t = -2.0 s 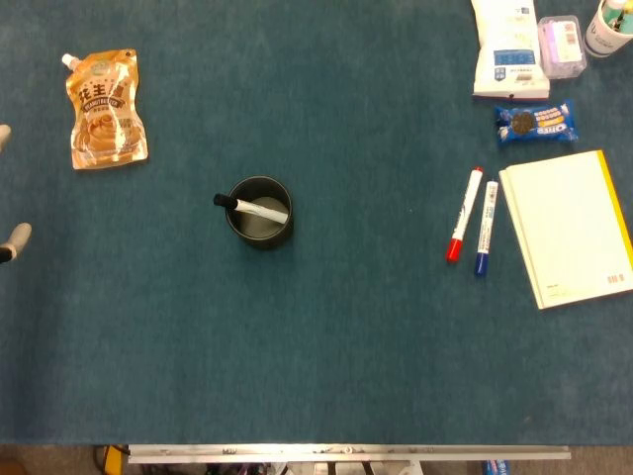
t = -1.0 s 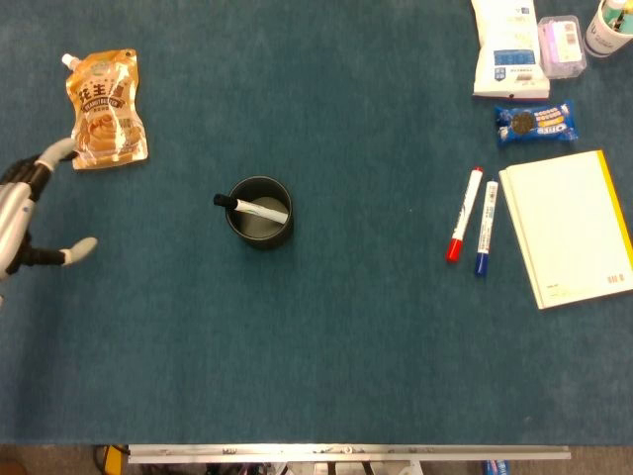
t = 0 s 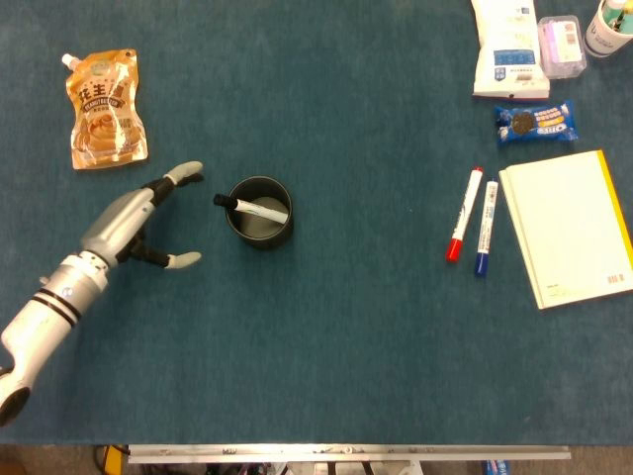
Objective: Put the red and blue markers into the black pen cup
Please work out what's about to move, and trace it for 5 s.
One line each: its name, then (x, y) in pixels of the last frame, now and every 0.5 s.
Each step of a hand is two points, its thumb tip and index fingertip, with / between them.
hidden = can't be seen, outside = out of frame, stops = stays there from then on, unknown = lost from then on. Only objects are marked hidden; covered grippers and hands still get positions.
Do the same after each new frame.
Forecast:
black pen cup: (260, 212) (260, 212) (260, 212) (265, 213) (265, 209) (259, 203) (248, 204) (239, 205) (235, 204) (231, 201) (230, 200)
black-capped marker: (250, 209) (250, 209) (250, 209) (255, 210) (256, 206) (250, 201) (239, 209) (231, 216) (228, 215) (225, 212) (223, 211)
left robot hand: (199, 255)/(200, 165) (229, 250)/(234, 162) (250, 248)/(258, 164) (268, 247)/(276, 170) (273, 242)/(274, 171) (267, 238)/(270, 167) (256, 241)/(262, 168) (248, 243)/(255, 170) (245, 241)/(251, 169) (242, 238)/(248, 166) (241, 237)/(246, 165)
right robot hand: outside outside outside outside outside (565, 251)/(545, 209) (524, 257)/(500, 222) (481, 256)/(456, 234) (469, 255)/(447, 239) (464, 249)/(445, 235) (461, 246)/(445, 234)

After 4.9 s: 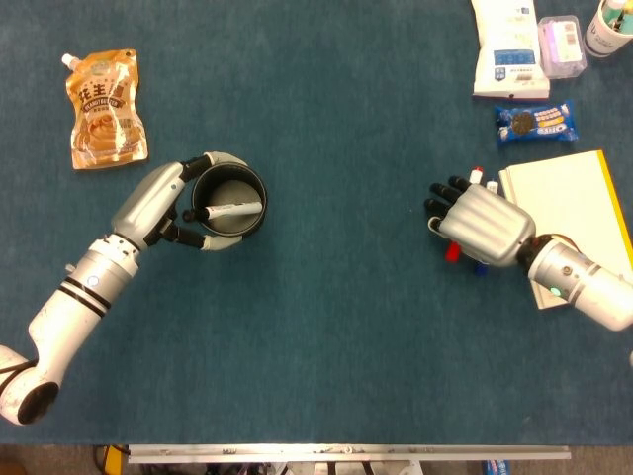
black pen cup: (229, 200) (230, 200) (250, 198) (286, 202) (297, 199) (274, 193) (256, 198) (250, 206) stops
black-capped marker: (223, 211) (224, 211) (241, 208) (277, 211) (288, 210) (266, 206) (248, 210) (241, 218) stops
red-capped marker: (464, 215) (465, 210) (402, 175) (331, 188) (300, 197) (282, 200) (268, 205) (262, 214) stops
left robot hand: (240, 237)/(246, 165) (241, 237)/(247, 165) (259, 235)/(263, 163) (292, 239)/(291, 165) (302, 237)/(300, 161) (280, 232)/(283, 158) (262, 236)/(268, 163) (255, 243)/(263, 170) stops
right robot hand: (462, 247)/(445, 236) (458, 239)/(445, 227) (395, 199)/(386, 179) (330, 208)/(321, 186) (305, 217)/(281, 171) (344, 208)/(316, 157) (446, 229)/(422, 201) (509, 256)/(487, 237) (503, 262)/(483, 247) (494, 257)/(477, 245) (491, 255)/(477, 244)

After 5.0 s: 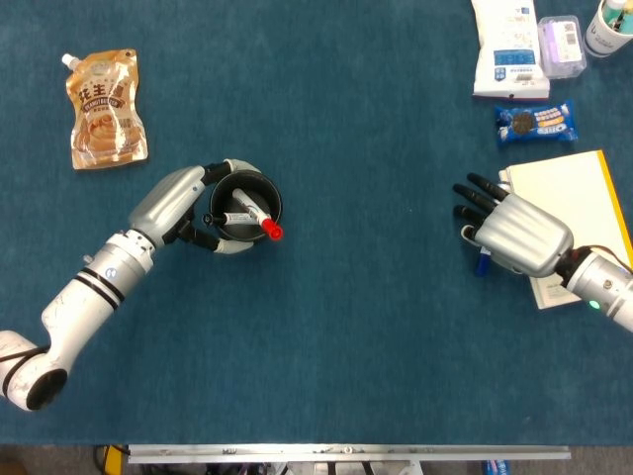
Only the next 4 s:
black pen cup: (245, 206) (241, 202) (259, 201) (272, 203) (275, 204) (278, 207) (278, 206) (264, 207) (258, 207)
black-capped marker: (237, 219) (233, 213) (250, 213) (263, 214) (266, 218) (271, 227) (271, 225) (252, 220) (243, 216)
red-capped marker: (257, 214) (253, 209) (270, 209) (282, 211) (284, 213) (282, 219) (282, 218) (270, 216) (264, 216)
blue-capped marker: (493, 230) (472, 209) (383, 201) (315, 197) (293, 201) (292, 212) (292, 211) (280, 211) (274, 212)
left robot hand: (251, 243)/(259, 171) (248, 238)/(253, 166) (264, 238)/(270, 166) (277, 241)/(283, 167) (279, 242)/(284, 168) (281, 246)/(287, 172) (281, 242)/(286, 172) (264, 240)/(274, 151) (194, 217)/(197, 117)
right robot hand: (491, 255)/(477, 244) (464, 230)/(456, 217) (380, 219)/(371, 202) (315, 212)/(305, 194) (305, 208)/(293, 179) (353, 175)/(332, 92) (422, 145)/(411, 48) (462, 128)/(459, 30) (542, 137)/(537, 53)

